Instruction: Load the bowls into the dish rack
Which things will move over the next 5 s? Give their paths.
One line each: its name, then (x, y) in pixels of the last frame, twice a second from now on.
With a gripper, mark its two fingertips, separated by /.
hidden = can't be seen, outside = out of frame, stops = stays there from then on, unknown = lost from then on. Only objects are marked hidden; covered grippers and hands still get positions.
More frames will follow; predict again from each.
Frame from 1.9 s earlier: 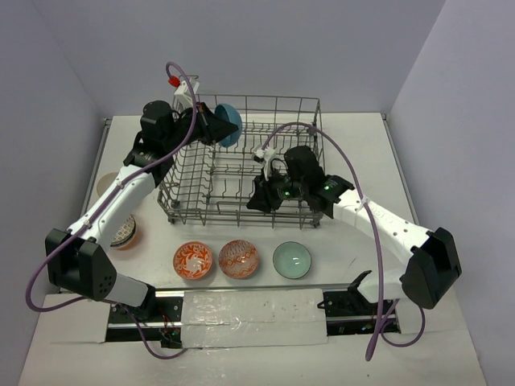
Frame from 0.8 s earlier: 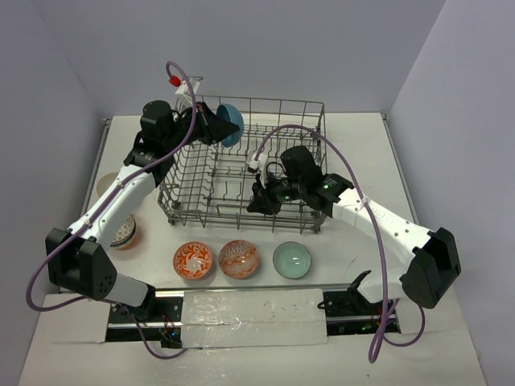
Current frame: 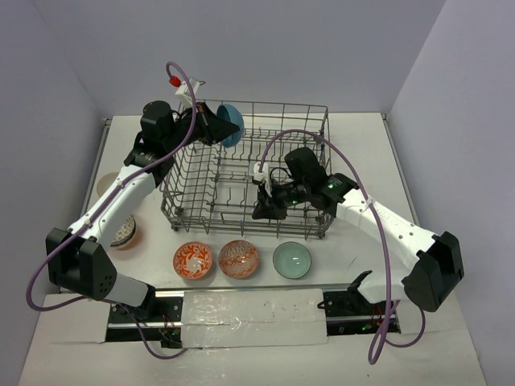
blue bowl: (231, 125) (231, 125) (252, 115) (279, 102) (302, 107) (316, 121) (320, 124) (320, 131) (319, 134) stops
robot's left gripper: (238, 127)/(238, 127) (238, 127)/(238, 127) (238, 127)/(238, 127) (271, 100)/(272, 100) (315, 113)/(316, 113) (323, 116)/(323, 116) (324, 121)/(324, 120) (324, 126)/(324, 126) stops
robot's right gripper: (253, 217)/(253, 216) (253, 225)/(253, 214) (251, 220)/(254, 202) (273, 201)/(284, 178) (293, 191)/(314, 169) (297, 187)/(320, 169) (298, 186)/(322, 168) (297, 187)/(321, 169) (298, 189)/(322, 171) (311, 175)/(341, 165) (307, 177)/(337, 167)

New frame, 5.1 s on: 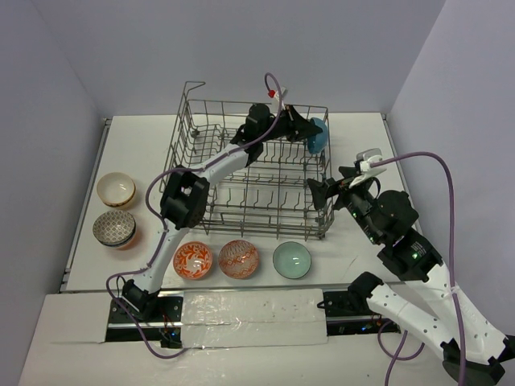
robot's left gripper: (322, 129)/(322, 129) (322, 127)/(322, 127) (320, 128)/(320, 128) (320, 128)/(320, 128) (319, 129)/(319, 129) (317, 129)/(317, 129) (315, 132)/(316, 130) (314, 130)/(314, 130) (318, 133)/(318, 133) (319, 138)/(319, 138) (318, 141)/(318, 141)
robot's right gripper: (307, 178)/(337, 167) (303, 180)/(331, 168) (303, 180)/(332, 167) (302, 181)/(330, 168) (299, 183)/(327, 169) (296, 185)/(323, 170) (294, 189)/(320, 171) (294, 190)/(319, 171) (292, 191)/(317, 172) (291, 192)/(315, 173) (289, 192)/(313, 173)

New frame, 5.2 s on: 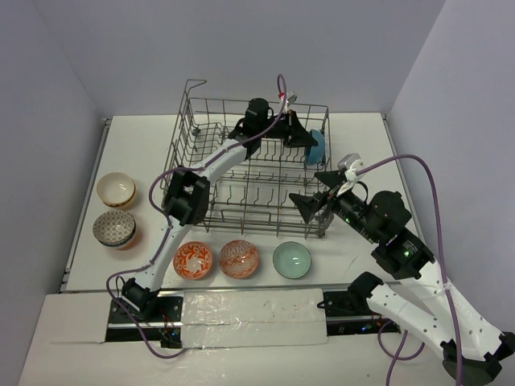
blue bowl: (315, 147) (310, 136) (303, 127) (242, 168) hidden hidden hidden (246, 137) (244, 144) (243, 151) (240, 160)
robot's left gripper: (318, 143)/(318, 143) (318, 145)/(318, 144) (310, 131)/(310, 132) (257, 172)/(257, 172) (240, 168)/(241, 168) (242, 169)/(242, 169) (265, 149)/(265, 149) (261, 133)/(262, 133) (260, 152)/(261, 152) (258, 154)/(258, 154) (257, 163)/(257, 163)
robot's right gripper: (288, 193)/(312, 173) (289, 193)/(312, 173) (289, 189)/(314, 172) (294, 175)/(322, 164) (286, 171)/(312, 159) (287, 161)/(305, 153) (282, 177)/(296, 162) (267, 190)/(278, 171) (248, 194)/(255, 175) (235, 190)/(240, 172) (226, 190)/(229, 173)

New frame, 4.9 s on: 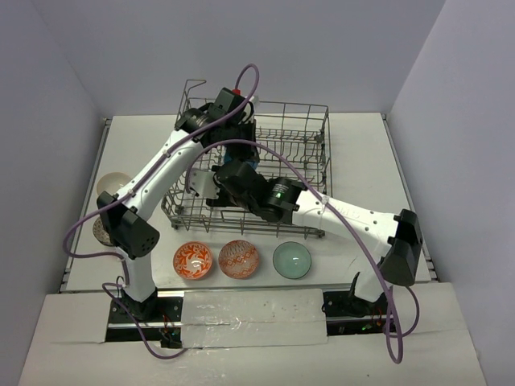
robot's left gripper: (258, 160)/(258, 160) (254, 165)/(254, 165) (253, 165)/(253, 165) (251, 166)/(252, 166) (253, 166)/(253, 166) (255, 167)/(255, 167) (259, 170)/(259, 171) (259, 171)/(261, 172) (258, 169)/(265, 171) (256, 168)/(270, 170) (252, 155)/(268, 157)
robot's right gripper: (227, 191)/(230, 173) (225, 187)/(228, 171) (225, 189)/(228, 172) (230, 182)/(232, 171) (229, 178)/(230, 173) (231, 179)/(232, 175) (234, 182)/(235, 179) (234, 183)/(234, 181) (237, 185)/(237, 182) (239, 188)/(239, 186) (239, 183)/(239, 180)

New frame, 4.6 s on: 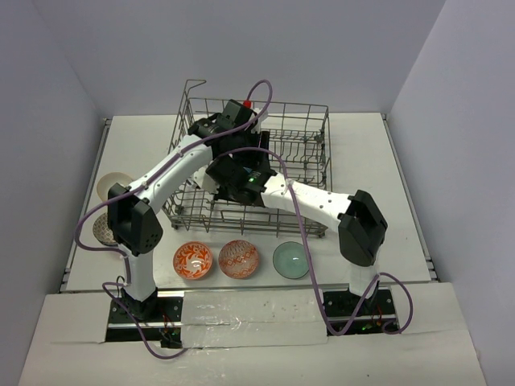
blue bowl: (249, 163) (248, 159) (248, 156) (250, 158) (245, 153) (238, 156) (228, 141) (223, 140) (234, 138) (227, 128) (224, 120)
robot's left gripper: (256, 167)/(270, 169) (250, 153)/(266, 155) (194, 124)/(214, 122) (170, 121)/(192, 118) (155, 148)/(176, 143) (155, 165)/(176, 159) (151, 165)/(173, 159) (160, 169)/(180, 164) (166, 168)/(170, 167) (163, 174)/(179, 170) (159, 178)/(183, 172)
robot's right gripper: (239, 189)/(239, 186) (239, 182)/(240, 180) (233, 171)/(234, 169) (238, 167)/(239, 165) (226, 161)/(228, 159) (216, 142)/(218, 142) (214, 128)/(216, 129) (212, 127)/(213, 128) (227, 126)/(228, 127) (222, 116)/(223, 117) (219, 109)/(220, 111)

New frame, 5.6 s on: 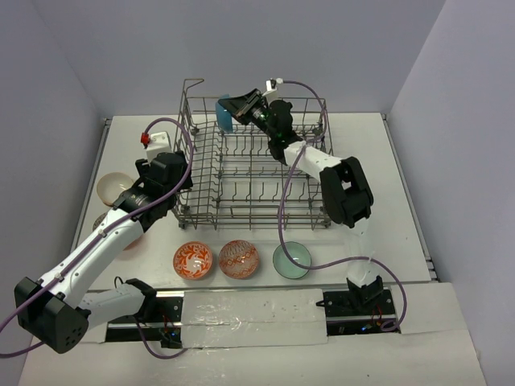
blue bowl: (224, 113) (224, 122) (227, 122) (229, 125) (231, 125) (237, 134) stops
robot's left gripper: (158, 178)/(182, 172) (158, 178)/(182, 172) (158, 178)/(182, 172) (158, 178)/(182, 172) (159, 178)/(182, 172) (160, 178)/(183, 173) (160, 178)/(184, 173) (160, 178)/(183, 173) (143, 173)/(166, 164) (100, 177)/(122, 160) (76, 184)/(96, 162)
robot's right gripper: (219, 100)/(220, 101) (219, 109)/(220, 110) (220, 110)/(221, 111) (225, 112)/(226, 113) (227, 113)/(228, 114) (238, 123)/(241, 127) (244, 118)/(249, 126) (250, 120)/(257, 128) (254, 107)/(263, 108) (232, 162)/(242, 150) (207, 188)/(216, 176)

